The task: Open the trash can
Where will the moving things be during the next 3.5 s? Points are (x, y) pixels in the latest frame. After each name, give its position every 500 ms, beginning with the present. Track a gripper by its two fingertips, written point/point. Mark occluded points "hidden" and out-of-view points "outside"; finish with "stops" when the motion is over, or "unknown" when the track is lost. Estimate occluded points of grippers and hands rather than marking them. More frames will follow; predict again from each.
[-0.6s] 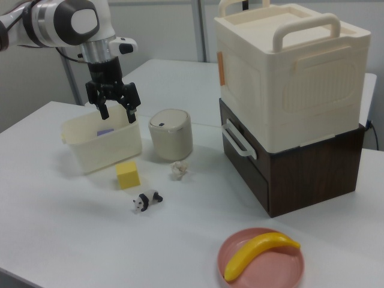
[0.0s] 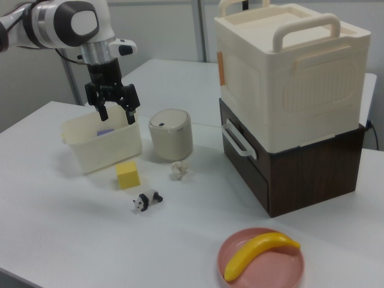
small beige trash can: (171, 134) (171, 134) (171, 134) (171, 134) (171, 134) (171, 134) (172, 129) (173, 126)
black robot gripper: (105, 120)/(131, 124) (106, 122)/(130, 125) (107, 124)/(130, 127) (118, 122)/(140, 125) (137, 121)/(149, 123) (154, 119)/(156, 120) (151, 116)/(154, 117) (148, 114)/(152, 115)

